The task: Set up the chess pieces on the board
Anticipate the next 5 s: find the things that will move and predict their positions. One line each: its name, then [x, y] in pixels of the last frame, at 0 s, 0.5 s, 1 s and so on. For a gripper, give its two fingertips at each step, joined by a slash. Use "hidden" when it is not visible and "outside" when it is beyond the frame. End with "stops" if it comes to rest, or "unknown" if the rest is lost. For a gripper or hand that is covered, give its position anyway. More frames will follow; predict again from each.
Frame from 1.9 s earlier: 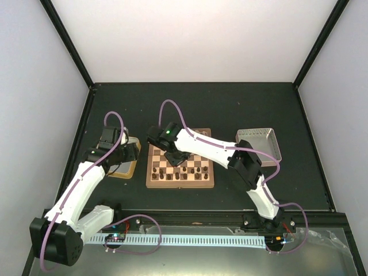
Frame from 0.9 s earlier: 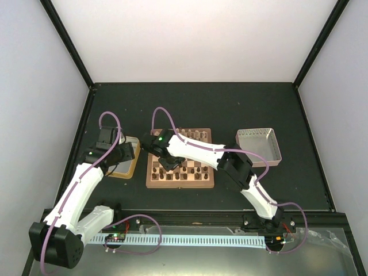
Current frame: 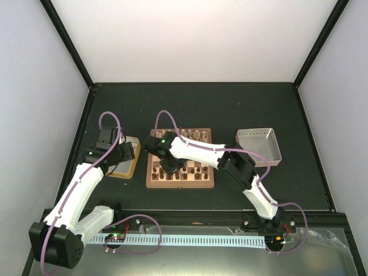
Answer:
dark chess pawn: hidden hidden [173, 159] [175, 155] [177, 153] [177, 152] [177, 151] hidden hidden hidden hidden
left gripper: [133, 147]/[134, 155] [133, 147]/[134, 155] [141, 147]/[141, 155] [162, 152]/[161, 157] [175, 154]/[173, 159] [176, 152]/[174, 158] [177, 151]/[174, 158] [179, 152]/[176, 159] [178, 151]/[175, 159] [178, 150]/[174, 158] [170, 151]/[167, 159]
right gripper: [168, 173]/[174, 171] [168, 173]/[173, 171] [172, 161]/[172, 156] [185, 157]/[183, 150] [190, 156]/[189, 149] [187, 155]/[186, 150] [183, 154]/[183, 150] [179, 154]/[180, 149] [178, 155]/[178, 149] [178, 157]/[178, 150] [181, 153]/[180, 149]

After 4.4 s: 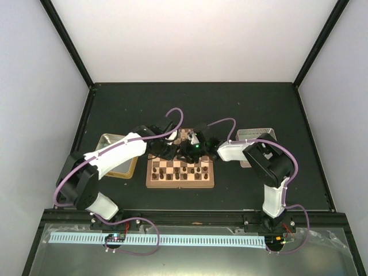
left gripper: [179, 150]/[175, 158] [170, 150]/[167, 158] [170, 156]/[168, 163] [171, 163]/[168, 167] [172, 168]/[168, 171] [172, 168]/[168, 171] [173, 166]/[169, 169] [173, 157]/[170, 161] [171, 153]/[167, 158] stops
right gripper: [177, 158]/[178, 150] [181, 153]/[180, 150] [184, 153]/[183, 149] [188, 153]/[187, 149] [191, 152]/[190, 148] [191, 152]/[190, 148] [191, 152]/[190, 148] [191, 152]/[189, 148] [191, 151]/[190, 147] [192, 150]/[190, 146] [185, 150]/[184, 146]

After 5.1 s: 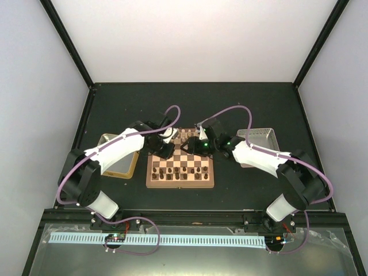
dark chess bishop: hidden [178, 152] [178, 151] [183, 150] hidden hidden hidden hidden hidden [191, 175] [191, 175]
left gripper: [173, 152]/[170, 158] [177, 153]/[174, 159] [178, 154]/[175, 159] [177, 149]/[173, 155] [156, 139]/[152, 151] [153, 140]/[150, 152] [154, 139]/[151, 151] [154, 139]/[151, 151] [153, 139]/[150, 151] [149, 139]/[146, 153] [143, 140]/[139, 157]
right gripper: [182, 150]/[182, 146] [179, 152]/[179, 147] [177, 153]/[178, 149] [185, 147]/[184, 143] [191, 180]/[190, 174] [185, 183]/[184, 177] [184, 183]/[183, 177] [184, 183]/[183, 177] [192, 177]/[190, 168] [206, 166]/[204, 150] [215, 164]/[213, 147]

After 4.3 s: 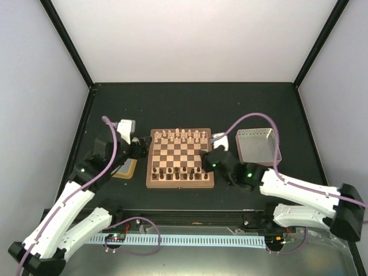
left gripper: [151, 138]/[148, 152] [145, 140]/[142, 156] [139, 141]/[135, 160] [133, 143]/[129, 164] [141, 147]/[136, 166] [149, 152]/[143, 169] [156, 155]/[148, 171] [160, 157]/[152, 170] [177, 167]/[171, 174] [188, 170]/[184, 178] [193, 171]/[189, 180]
right gripper: [203, 167]/[201, 151] [212, 164]/[210, 148] [221, 162]/[219, 145] [230, 160]/[228, 142] [215, 168]/[212, 153] [200, 176]/[196, 166] [189, 182]/[185, 174] [190, 182]/[186, 174] [207, 176]/[204, 167] [217, 173]/[215, 165] [220, 172]/[218, 164]

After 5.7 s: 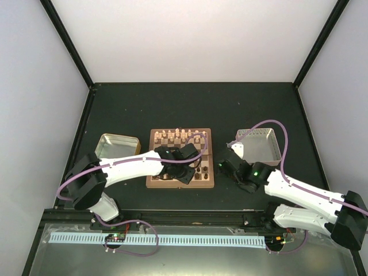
left gripper: [194, 173]/[189, 181] [197, 172]/[192, 180] [185, 158]/[181, 168] [163, 146]/[160, 158] [152, 145]/[151, 157] [151, 145]/[150, 157] [151, 144]/[149, 157] [152, 143]/[149, 157] [152, 144]/[148, 159] stops
right gripper: [221, 172]/[219, 164] [221, 173]/[218, 165] [209, 173]/[206, 163] [190, 179]/[185, 170] [182, 184]/[177, 176] [182, 185]/[177, 178] [182, 184]/[177, 176] [194, 173]/[191, 164] [193, 175]/[190, 166] [189, 179]/[184, 171] [188, 180]/[184, 172]

